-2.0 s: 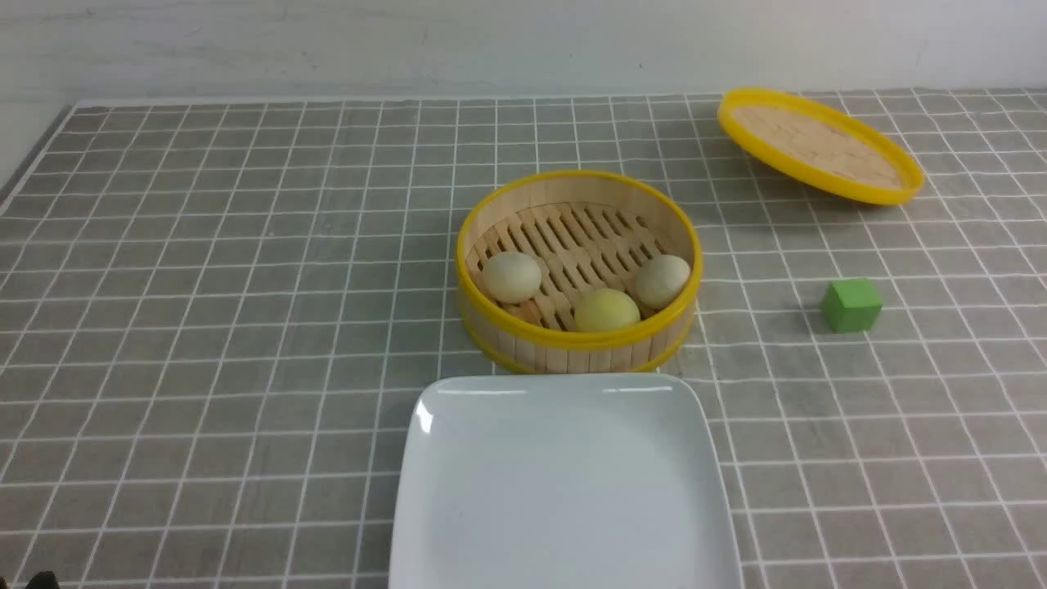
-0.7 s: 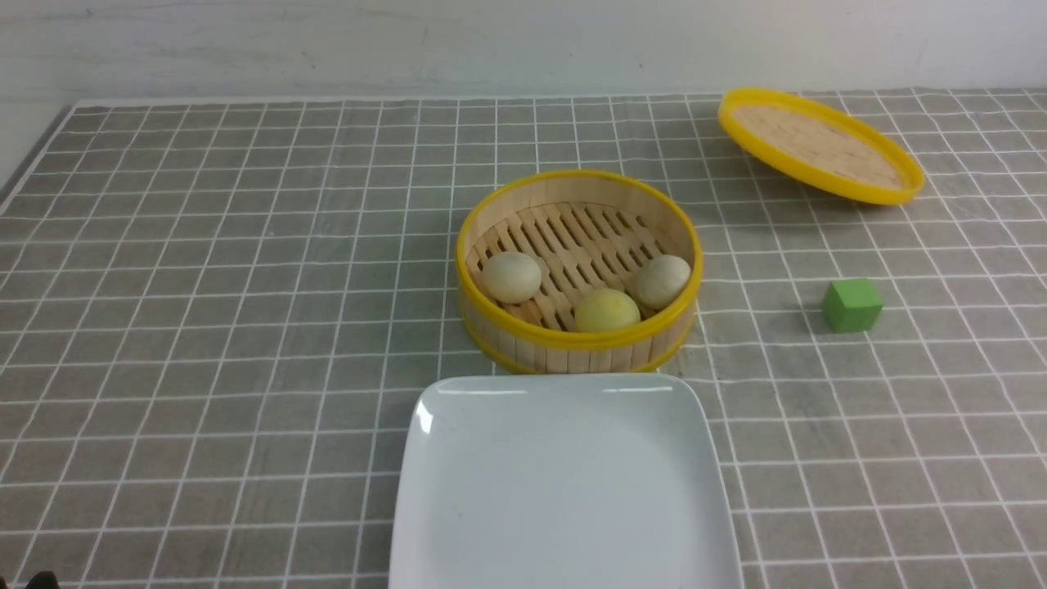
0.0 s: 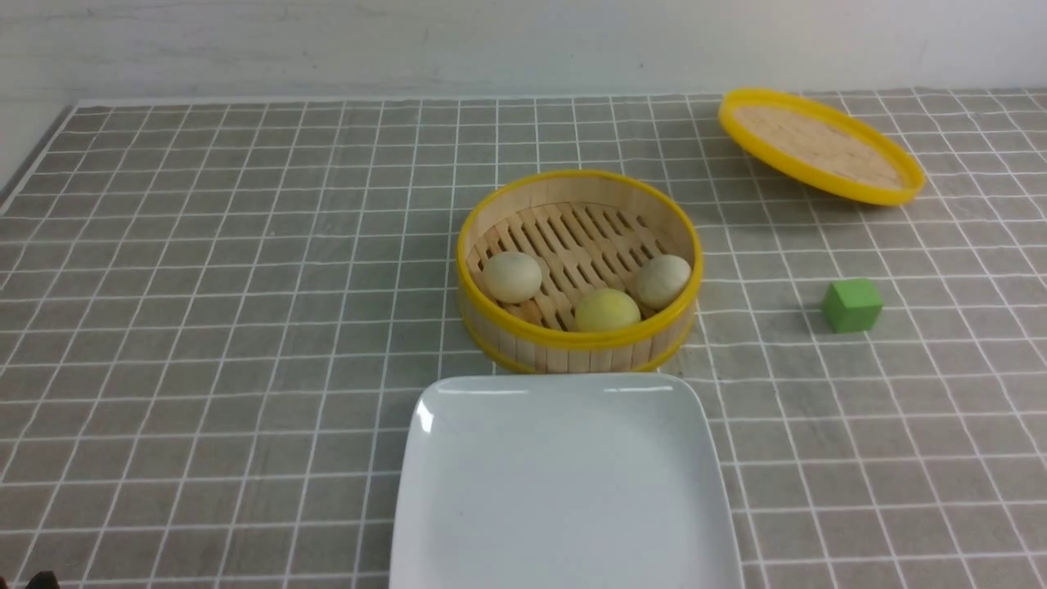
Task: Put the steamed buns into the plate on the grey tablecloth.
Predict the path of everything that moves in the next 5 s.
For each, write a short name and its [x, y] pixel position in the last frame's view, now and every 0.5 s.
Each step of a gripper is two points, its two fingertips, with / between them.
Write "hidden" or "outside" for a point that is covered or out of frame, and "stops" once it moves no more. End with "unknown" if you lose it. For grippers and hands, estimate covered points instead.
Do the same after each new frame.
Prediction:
white steamed bun: [661, 281] [661, 281] [661, 281] [661, 281] [669, 332] [680, 395] [651, 545] [681, 540] stops
yellow steamed bun: [607, 316] [607, 316] [607, 316] [607, 316] [607, 316] [607, 316] [607, 316] [607, 316] [629, 285] [647, 298] [598, 509]
robot's left gripper: outside outside outside [100, 446]/[101, 446] [140, 421]/[165, 407] [132, 418]/[170, 397] [133, 407]/[171, 388] [133, 418]/[172, 399] [129, 425]/[168, 406] [128, 435]/[168, 416] [126, 441]/[166, 422]
robot's right gripper: outside [984, 380]/[985, 380] [744, 270]/[756, 270] [664, 242]/[694, 229] [638, 278]/[660, 266] [698, 203]/[701, 201] [624, 508]/[653, 490] [590, 269]/[648, 251] [584, 309]/[608, 299] [645, 243]/[649, 242] [574, 488]/[580, 485]

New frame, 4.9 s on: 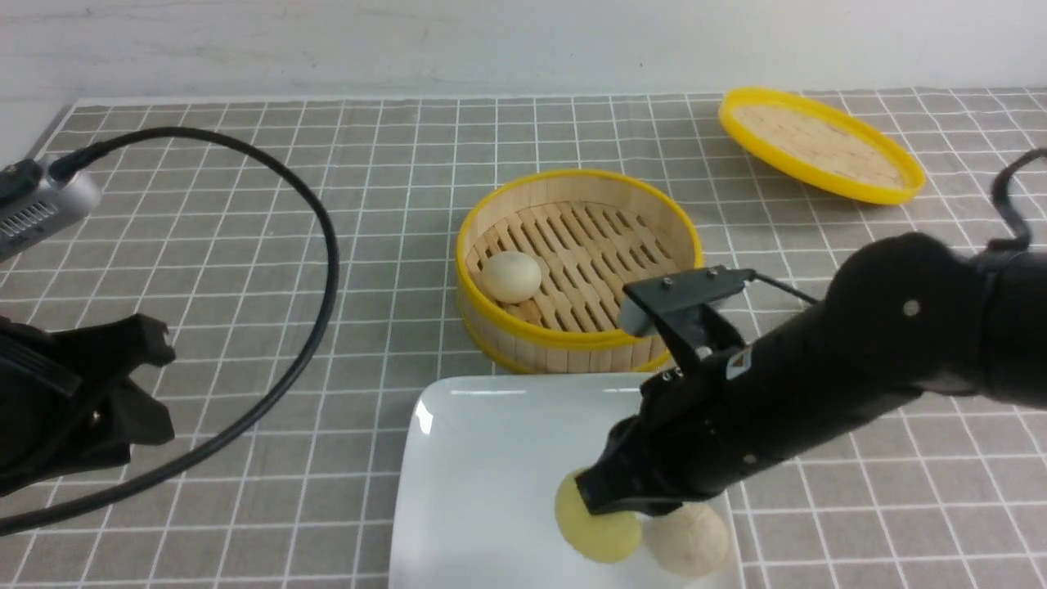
yellow steamed bun: [599, 514] [604, 487] [637, 452] [628, 460] stops
white steamed bun: [510, 276] [510, 276] [510, 276] [510, 276] [511, 273] [515, 257] [511, 231] [553, 407] [571, 528] [551, 520] [535, 514]
robot's left gripper: [128, 441]/[168, 422] [124, 445]/[165, 426] [161, 337]/[201, 323] [427, 252]/[460, 250] [521, 247]/[567, 250] [512, 265]/[527, 267] [560, 62]/[564, 61] [575, 475]/[578, 475] [566, 523]/[575, 523] [496, 439]/[555, 447] [423, 346]/[491, 366]
robot's right gripper: [582, 493]/[586, 491] [583, 445]/[617, 427] [795, 307]/[816, 297] [1045, 351]/[1045, 351] [1015, 440]/[1016, 440] [1010, 434]/[1012, 434] [1009, 432]/[1011, 431] [1002, 432]/[1005, 431] [997, 438]/[1002, 436] outside outside

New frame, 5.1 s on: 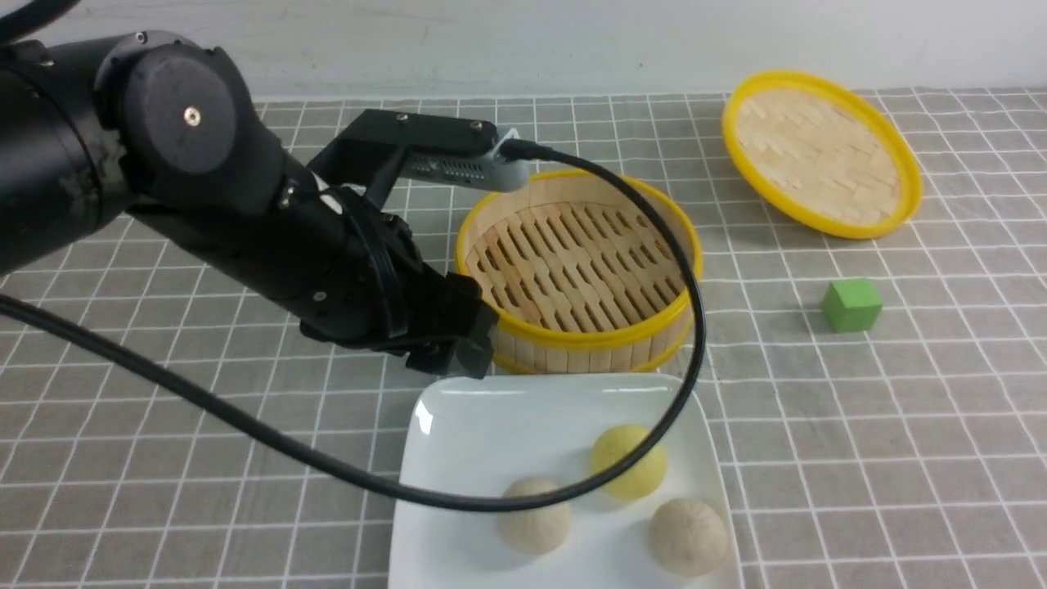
robot's left gripper: [420, 343]/[488, 364] [418, 348]/[487, 369] [417, 342]/[485, 363] [415, 315]/[420, 317] [47, 346]/[48, 346] [139, 491]/[141, 491] [106, 483]/[111, 483] outside/[1, 587] outside stops

